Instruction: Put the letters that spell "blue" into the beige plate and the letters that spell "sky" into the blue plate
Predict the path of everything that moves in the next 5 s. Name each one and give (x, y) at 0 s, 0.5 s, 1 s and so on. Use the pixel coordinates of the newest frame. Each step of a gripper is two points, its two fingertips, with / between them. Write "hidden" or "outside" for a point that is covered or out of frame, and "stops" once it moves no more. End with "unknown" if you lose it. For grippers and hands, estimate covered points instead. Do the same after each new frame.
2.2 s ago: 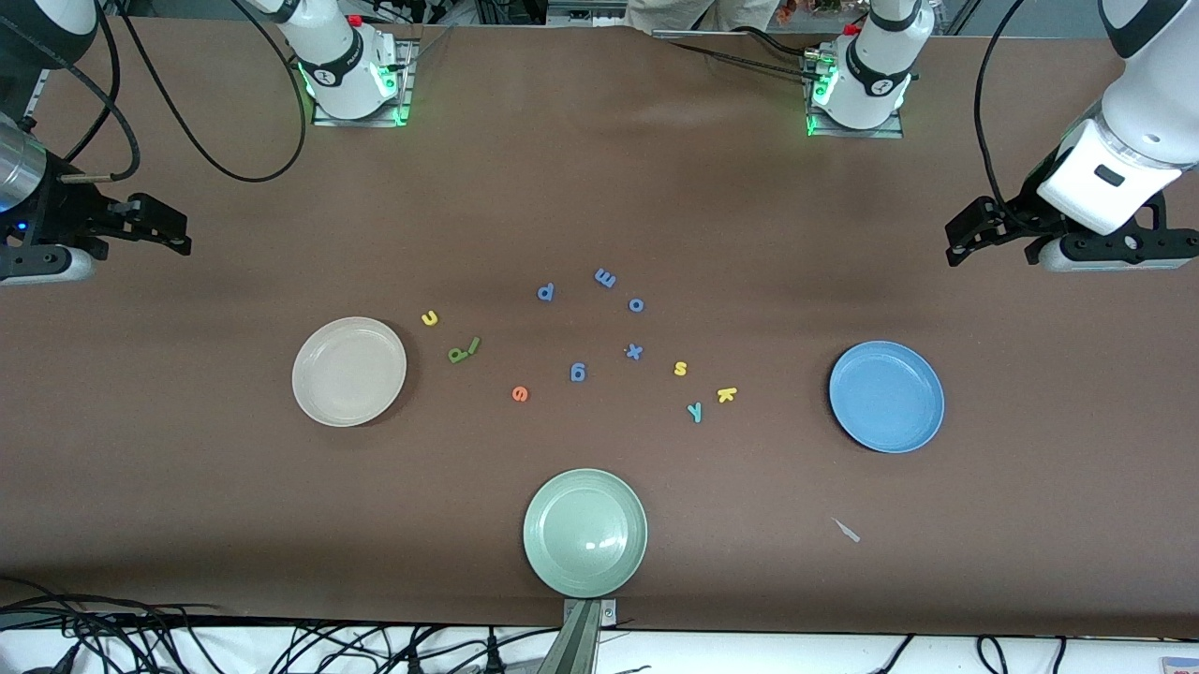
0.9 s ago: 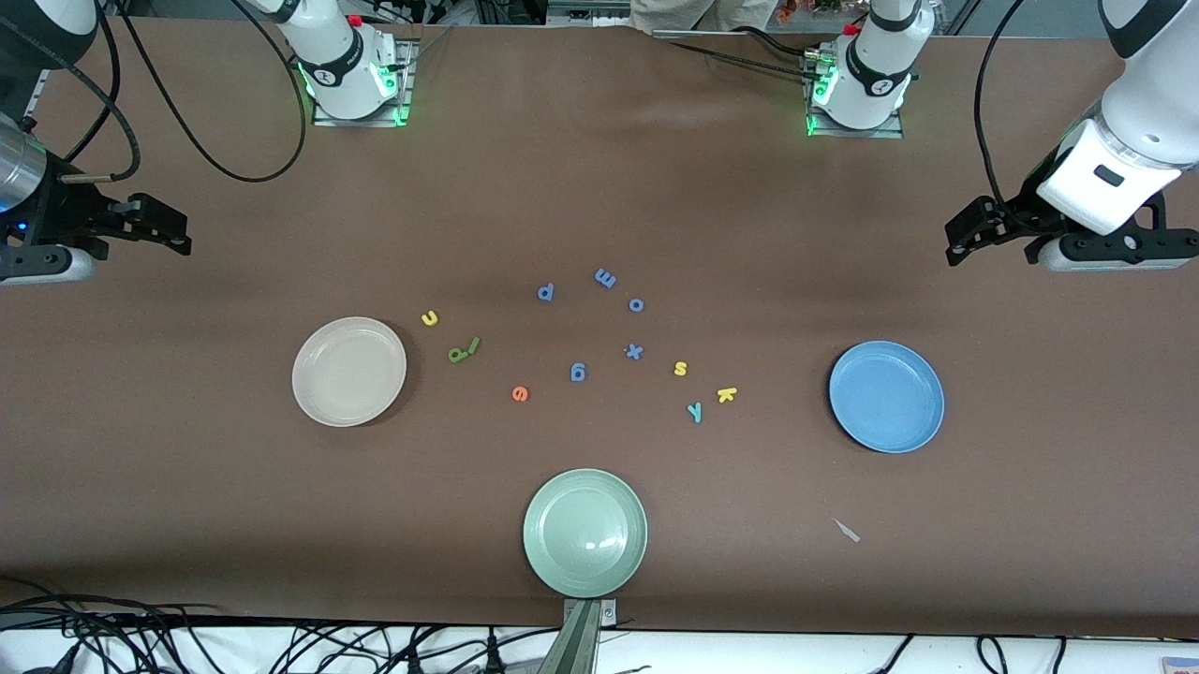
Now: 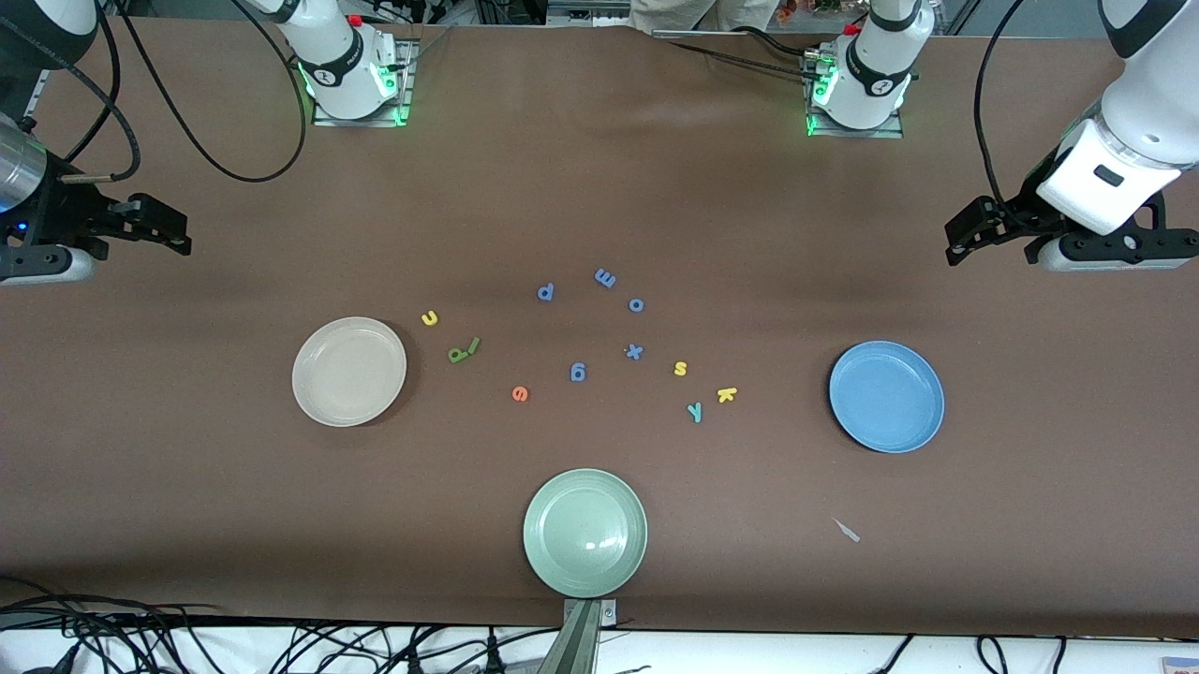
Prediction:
robot's left gripper: (951, 258)/(1023, 256) (951, 258)/(1023, 256) (951, 258)/(1023, 256) (892, 277)/(958, 278) (796, 288)/(855, 300) (761, 327)/(803, 366) (727, 354)/(748, 402) (722, 367)/(733, 412) (723, 382)/(729, 415) (720, 392)/(722, 404) (768, 378)/(771, 391)
robot's right gripper: (111, 253)/(186, 248) (111, 253)/(186, 248) (111, 253)/(186, 248) (112, 253)/(188, 249) (103, 263)/(181, 258) (130, 277)/(208, 269) (155, 292)/(228, 285) (278, 335)/(340, 324) (375, 346)/(431, 330) (406, 336)/(455, 318) (400, 340)/(444, 315)

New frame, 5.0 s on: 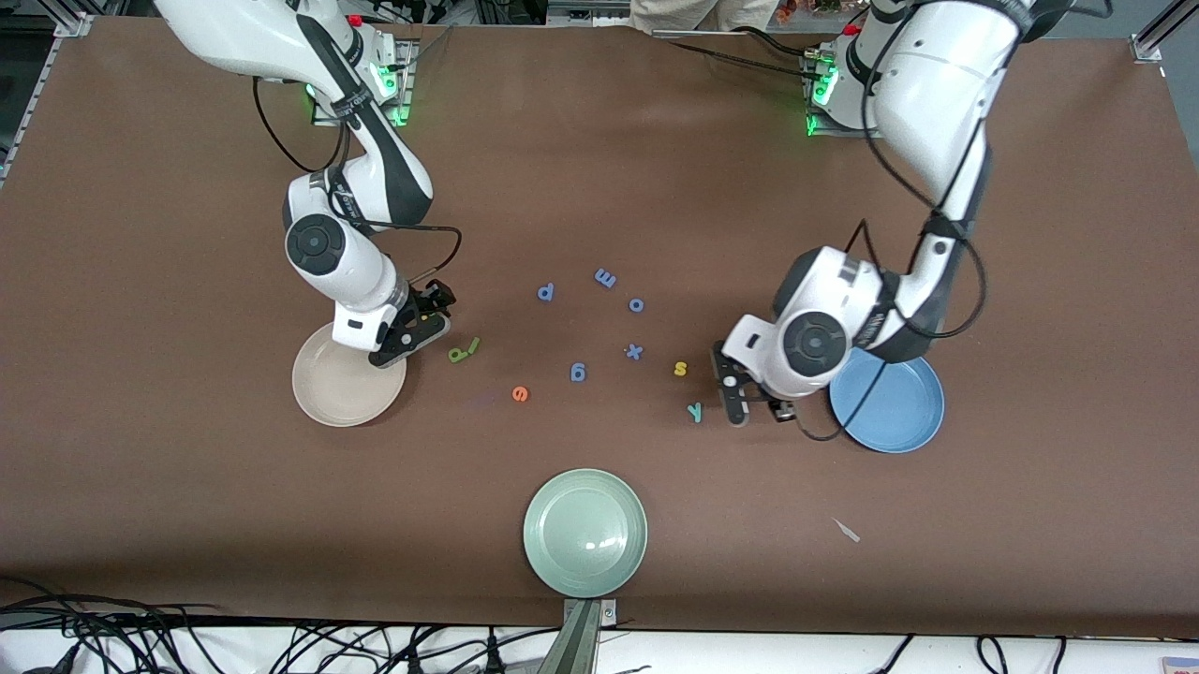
robot's left gripper: (765, 379)/(769, 392) (858, 375)/(864, 387) (852, 358)/(877, 395) (779, 346)/(823, 378) (672, 336)/(719, 348) (663, 349)/(694, 355) (665, 357)/(692, 363) (677, 365)/(687, 367) (746, 364)/(758, 366) (841, 369)/(853, 373) (851, 379)/(869, 385)
robot's right gripper: (400, 340)/(444, 315) (417, 334)/(458, 309) (417, 331)/(455, 308) (414, 331)/(443, 313) (419, 328)/(439, 317) (423, 327)/(435, 319) (410, 331)/(422, 323) (353, 361)/(369, 350) (382, 363)/(410, 347) (422, 352)/(453, 341) (432, 354)/(465, 343)

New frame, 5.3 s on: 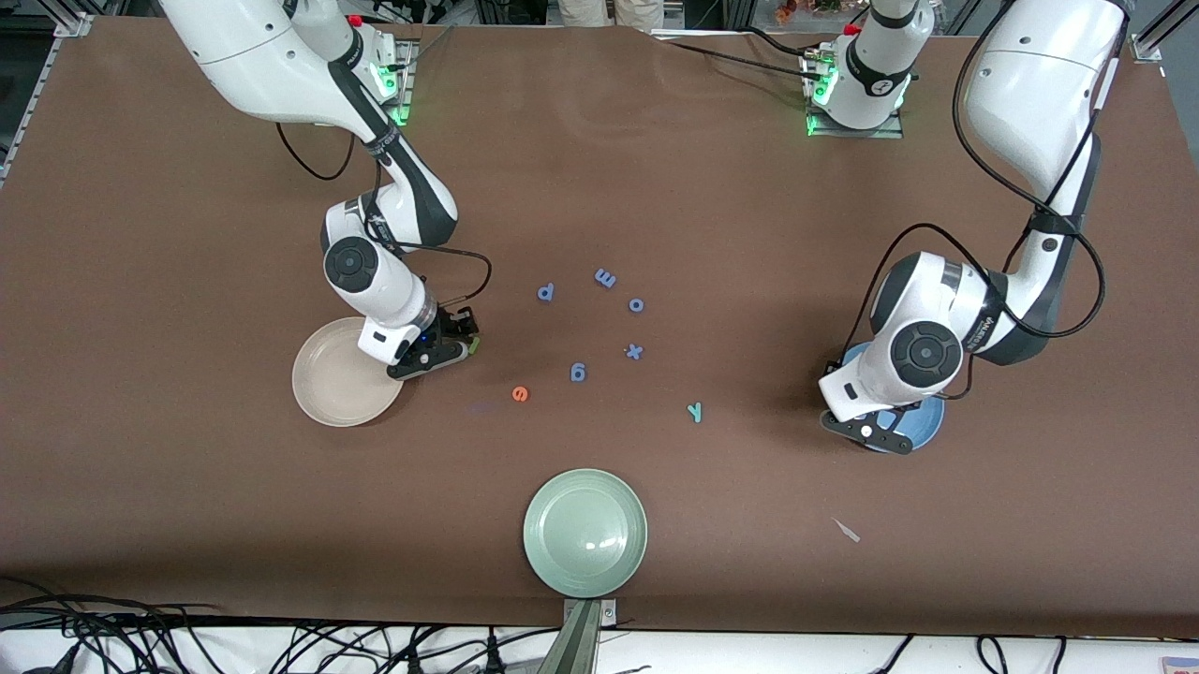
teal letter y: (695, 412) (695, 412) hidden hidden hidden hidden hidden hidden hidden hidden (890, 414)
robot's left gripper: (839, 383)/(878, 396) (750, 386)/(805, 399) (682, 401)/(734, 403) (670, 400)/(718, 401) (678, 401)/(713, 402) (691, 407)/(704, 407) (733, 404)/(747, 405) (864, 387)/(879, 391) (880, 395)/(904, 405) (877, 393)/(931, 416) (913, 363)/(982, 388)
robot's right gripper: (436, 351)/(468, 340) (439, 354)/(466, 344) (441, 355)/(464, 346) (445, 354)/(460, 348) (446, 354)/(459, 349) (446, 354)/(458, 349) (439, 366)/(466, 356) (455, 346)/(482, 342) (462, 340)/(487, 340) stops

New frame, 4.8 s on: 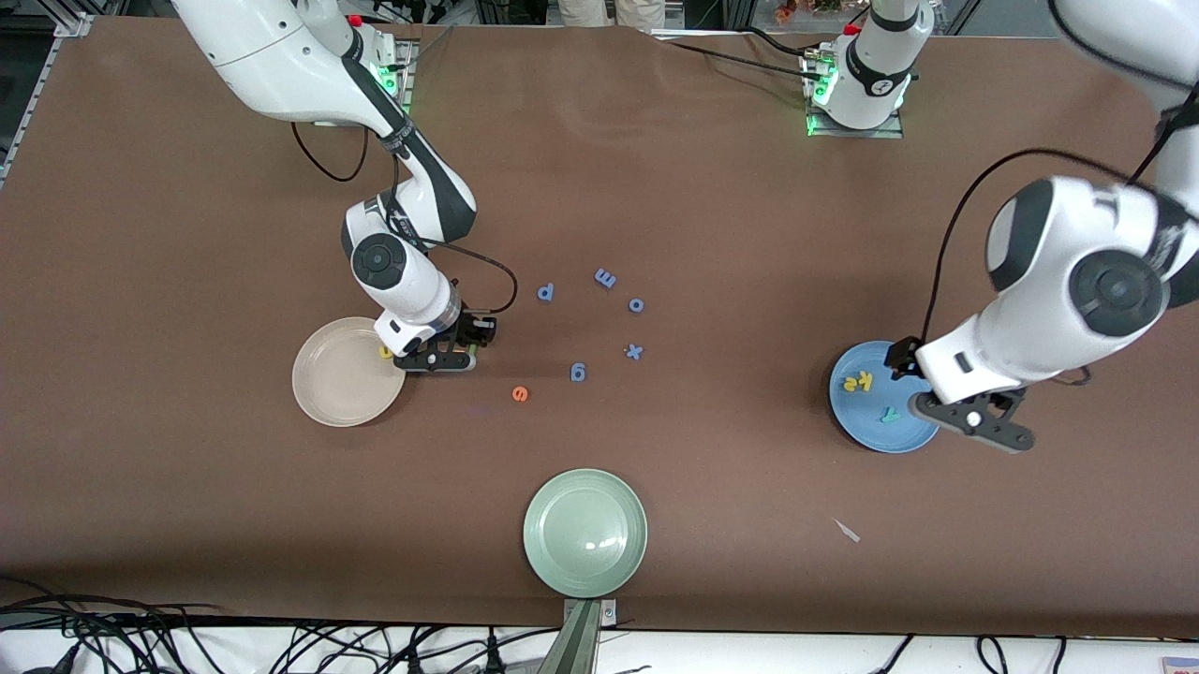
robot's left gripper: (896, 374)/(959, 398) (939, 349)/(1013, 373) (956, 299)/(1030, 313) (969, 268)/(1042, 274) (969, 263)/(1041, 264) stops
robot's right gripper: (464, 343)/(484, 343) (469, 345)/(474, 345) (462, 344)/(466, 344) (388, 345)/(393, 344) (358, 351)/(383, 345) (399, 360)/(427, 352) (439, 362)/(466, 353) stops

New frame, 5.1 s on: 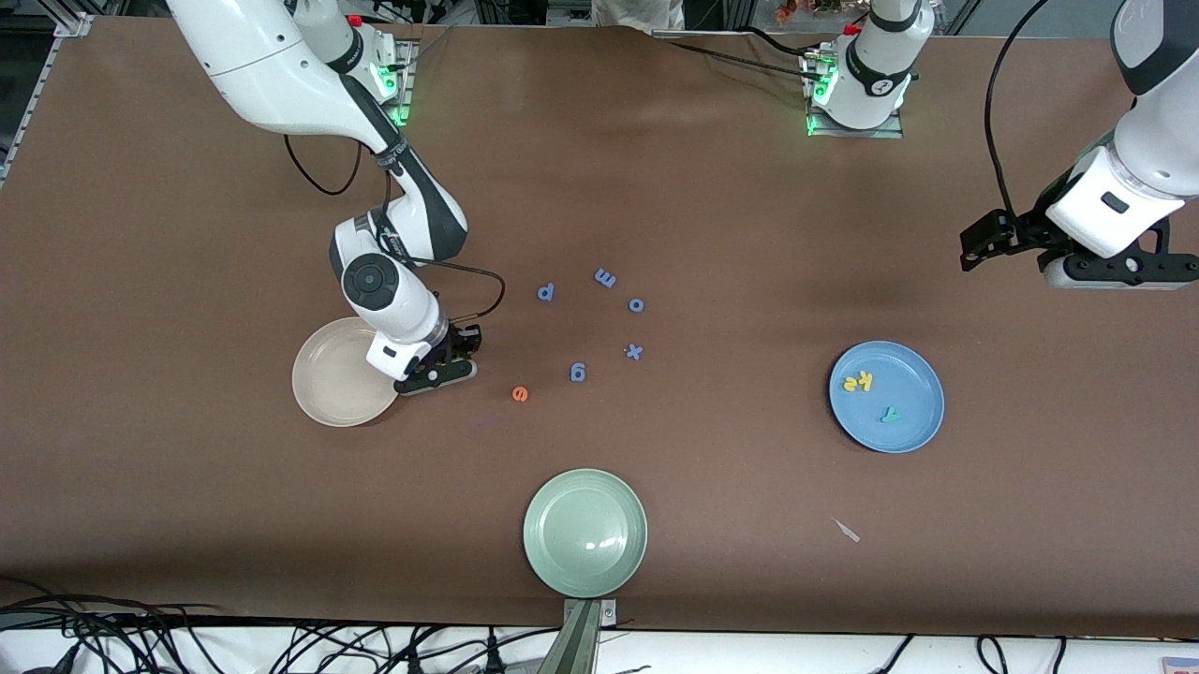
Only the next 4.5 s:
orange letter e: (519, 393) (519, 393) (519, 393) (519, 393) (519, 393) (519, 393) (519, 393) (518, 394) (506, 395) (440, 395)
robot's right gripper: (447, 362)/(466, 357) (417, 362)/(436, 355) (336, 365)/(366, 353) (403, 361)/(436, 355) (475, 378)/(507, 378) (509, 384)/(539, 387) (507, 388)/(537, 390) (506, 390)/(532, 391) (509, 391)/(523, 392) (423, 389)/(438, 386)

